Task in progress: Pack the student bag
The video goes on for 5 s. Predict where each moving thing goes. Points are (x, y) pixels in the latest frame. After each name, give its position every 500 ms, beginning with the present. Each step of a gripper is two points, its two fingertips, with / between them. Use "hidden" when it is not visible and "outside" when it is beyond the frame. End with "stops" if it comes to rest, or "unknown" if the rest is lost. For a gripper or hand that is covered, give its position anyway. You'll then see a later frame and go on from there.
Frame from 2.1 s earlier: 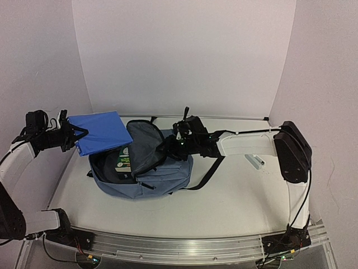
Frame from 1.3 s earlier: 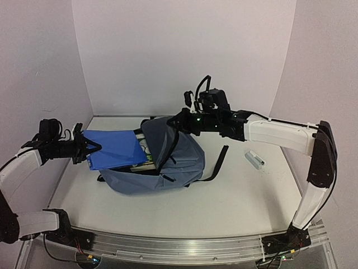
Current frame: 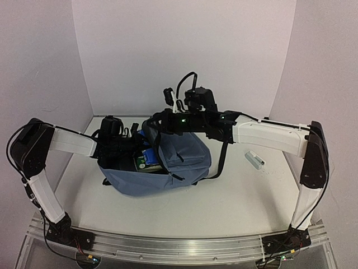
blue-grey backpack: (157, 160) (157, 161) (154, 160) (154, 161) (154, 161) (154, 161) (155, 162) (155, 164) (154, 170) (157, 174) (166, 173)
robot's left gripper: (153, 148)/(155, 145) (115, 141)/(125, 130) (95, 148)/(109, 136) (95, 158)/(110, 145) (97, 171)/(110, 160) (101, 170)/(109, 163) (107, 166)/(107, 166) (111, 164)/(111, 164) (117, 165)/(117, 164) (125, 164)/(126, 163) (145, 147)/(146, 147)
robot's right gripper: (149, 123)/(149, 123) (146, 127)/(146, 127) (111, 161)/(121, 158) (133, 152)/(149, 147) (175, 187)/(186, 182) (175, 187)/(185, 183) (175, 183)/(176, 182) (162, 188)/(162, 188) (132, 196)/(133, 195) (126, 190)/(126, 190) (146, 186)/(147, 185)

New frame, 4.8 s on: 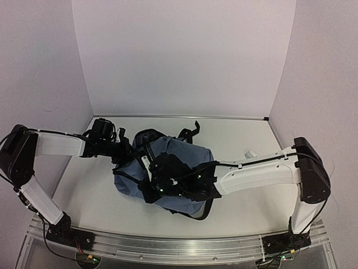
blue-grey backpack: (164, 173) (169, 172) (173, 172) (177, 171) stops
robot's left gripper: (138, 154)/(139, 154) (143, 138)/(150, 133) (117, 141)/(131, 137) (136, 182)/(146, 182) (146, 187)/(152, 187) (151, 187)/(151, 187) (145, 181)/(146, 181) (142, 178)/(143, 178) (134, 170)/(137, 170) (143, 180)/(151, 183) (152, 183)/(158, 185)
robot's right gripper: (140, 186)/(140, 186) (138, 191)/(150, 185) (155, 169)/(177, 160) (164, 166)/(184, 159) (164, 167)/(185, 161) (163, 174)/(183, 165) (158, 191)/(174, 178) (165, 182)/(166, 181) (171, 183)/(171, 183) stops

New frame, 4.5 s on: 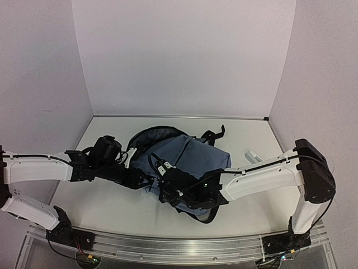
robot's left gripper: (143, 180)/(151, 183) (152, 183)/(158, 185) (154, 182)/(157, 183) (154, 181)/(155, 181) (145, 173)/(145, 173) (148, 177)/(156, 179) (148, 173)/(156, 176) (163, 188)/(169, 190) (149, 174)/(157, 176) (165, 178)/(172, 181) (168, 188)/(174, 191)
robot's right gripper: (171, 184)/(171, 183) (171, 184)/(171, 184) (171, 184)/(171, 184) (171, 184)/(171, 184) (170, 183)/(171, 183) (174, 184)/(174, 183) (174, 184)/(174, 184) (174, 184)/(174, 184) (178, 186)/(179, 186) stops

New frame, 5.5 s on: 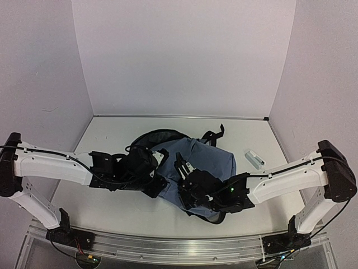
robot's left gripper: (158, 181)/(165, 185) (161, 181)/(166, 184) (164, 181)/(165, 181) (160, 177)/(160, 177) (150, 166)/(150, 166) (129, 146)/(129, 146) (126, 159)/(137, 159) (114, 168)/(131, 166) (125, 178)/(138, 179) (136, 185)/(145, 188) (144, 178)/(151, 180)
robot's right gripper: (180, 188)/(181, 187) (180, 188)/(180, 187) (179, 187)/(180, 186) (177, 185)/(178, 185) (175, 184)/(175, 183) (178, 193)/(178, 193) (174, 197)/(183, 191) (150, 186)/(168, 174) (156, 183)/(162, 179) (161, 180)/(161, 180) (161, 180)/(161, 180)

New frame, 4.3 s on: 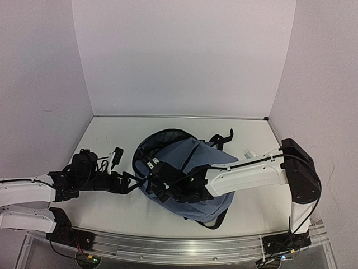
robot's left gripper: (130, 180)/(142, 182) (138, 180)/(148, 183) (147, 178)/(149, 179) (145, 178)/(148, 179) (144, 181)/(147, 182) (145, 183)/(146, 183) (141, 182)/(141, 182) (139, 182)/(140, 182) (141, 183)/(142, 184) (141, 180)/(141, 180) (139, 180)/(143, 181)
robot's right gripper: (160, 180)/(160, 180) (161, 180)/(161, 180) (162, 180)/(162, 180) (162, 180)/(163, 179) (163, 180)/(163, 180) (163, 180)/(163, 180) (160, 179)/(161, 179) (155, 180)/(161, 176) (144, 192)/(159, 177) (158, 178)/(159, 177) (163, 178)/(163, 177)

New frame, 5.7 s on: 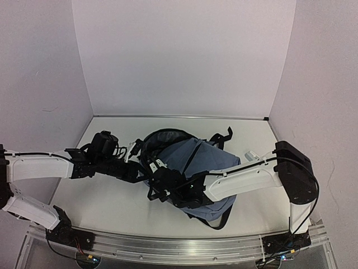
robot's left gripper: (148, 176)/(151, 176) (143, 168)/(143, 168) (135, 165)/(144, 165) (122, 143)/(139, 136) (142, 143)/(157, 143) (148, 158)/(149, 158) (149, 185)/(150, 185) (139, 165)/(156, 161) (144, 149)/(159, 145) (148, 159)/(161, 154) (152, 161)/(165, 156)
robot's right gripper: (162, 178)/(163, 177) (165, 179)/(165, 178) (165, 183)/(166, 183) (163, 171)/(188, 162) (215, 150)/(237, 154) (221, 162)/(227, 164) (195, 137)/(195, 137) (193, 131)/(208, 131) (181, 184)/(192, 177) (190, 194)/(197, 187) (196, 187)/(197, 187)

